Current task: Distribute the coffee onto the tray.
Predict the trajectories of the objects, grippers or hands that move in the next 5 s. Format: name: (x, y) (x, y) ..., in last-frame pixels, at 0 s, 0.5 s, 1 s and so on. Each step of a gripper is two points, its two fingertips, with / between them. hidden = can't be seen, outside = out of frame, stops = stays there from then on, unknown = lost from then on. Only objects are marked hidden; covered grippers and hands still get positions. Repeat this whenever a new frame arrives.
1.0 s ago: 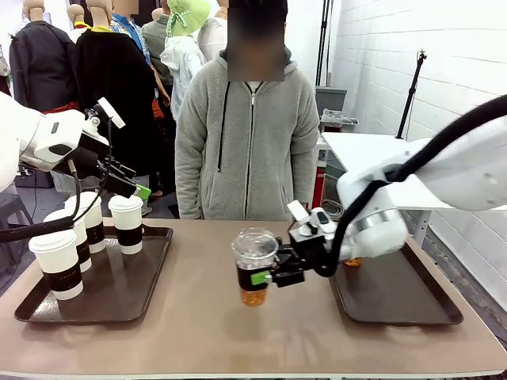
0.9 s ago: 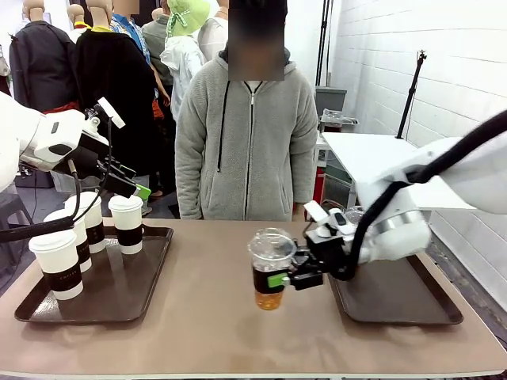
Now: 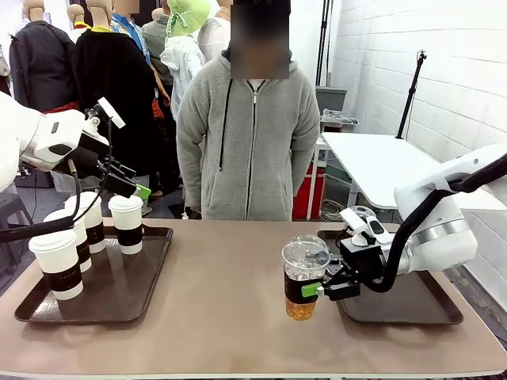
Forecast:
clear cup of iced coffee: (303, 275) (327, 273) (359, 263) (374, 261) (380, 265) (378, 268) (372, 269) stops
robot's right gripper: (290, 272)/(301, 291) (308, 274)/(317, 291) (350, 260)/(357, 274) (366, 256)/(372, 269) (370, 261)/(375, 275) (368, 264)/(370, 279) (364, 266)/(364, 281) (365, 265)/(366, 283) (370, 267)/(371, 286) (391, 276)/(391, 294) (397, 277)/(397, 295)

